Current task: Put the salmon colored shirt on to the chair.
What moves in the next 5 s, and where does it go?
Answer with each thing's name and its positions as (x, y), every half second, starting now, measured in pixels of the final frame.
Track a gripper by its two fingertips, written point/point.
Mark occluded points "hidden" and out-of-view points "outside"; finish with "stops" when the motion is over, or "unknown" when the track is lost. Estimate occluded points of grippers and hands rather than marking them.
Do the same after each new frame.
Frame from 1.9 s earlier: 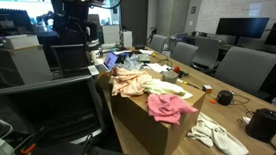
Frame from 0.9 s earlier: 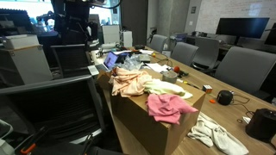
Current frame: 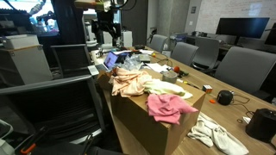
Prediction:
salmon colored shirt: (130, 82) (130, 82) (130, 82) (130, 82) (130, 82) (130, 82) (130, 83) (130, 83) (130, 83) (130, 81) (130, 74)
gripper: (115, 46)/(100, 44) (122, 55)/(110, 52) (120, 61)/(108, 57) (123, 63)/(112, 58) (126, 70)/(116, 65) (128, 77)/(119, 72) (128, 80)/(120, 75) (127, 81)/(121, 77) (124, 80)/(123, 79) (126, 74)/(125, 73) (127, 54)/(126, 53)

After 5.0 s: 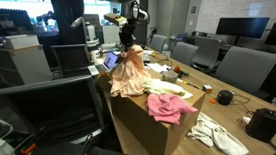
salmon colored shirt: (130, 74) (126, 63) (121, 51) (107, 44) (92, 40) (76, 37) (64, 40) (60, 42) (59, 44) (60, 46) (61, 51)
gripper: (127, 54)/(126, 53) (123, 34)/(122, 33) (114, 17)/(113, 17) (99, 5)/(97, 4) outside outside outside outside (39, 2)/(36, 2) (43, 6)/(41, 6) (48, 13)/(46, 13)

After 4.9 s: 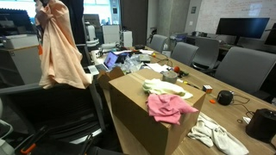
salmon colored shirt: (61, 49) (63, 56) (64, 63) (64, 71) (65, 76) (65, 79) stops
gripper: (47, 10)/(44, 10) (52, 20)/(50, 20) (55, 31)/(53, 31) (58, 44)/(56, 44) (59, 56)/(57, 56) (60, 64)/(58, 64) (62, 72)/(60, 71) (63, 73)/(59, 73) (69, 71)/(54, 71) (73, 67)/(54, 67) (86, 54)/(69, 53)

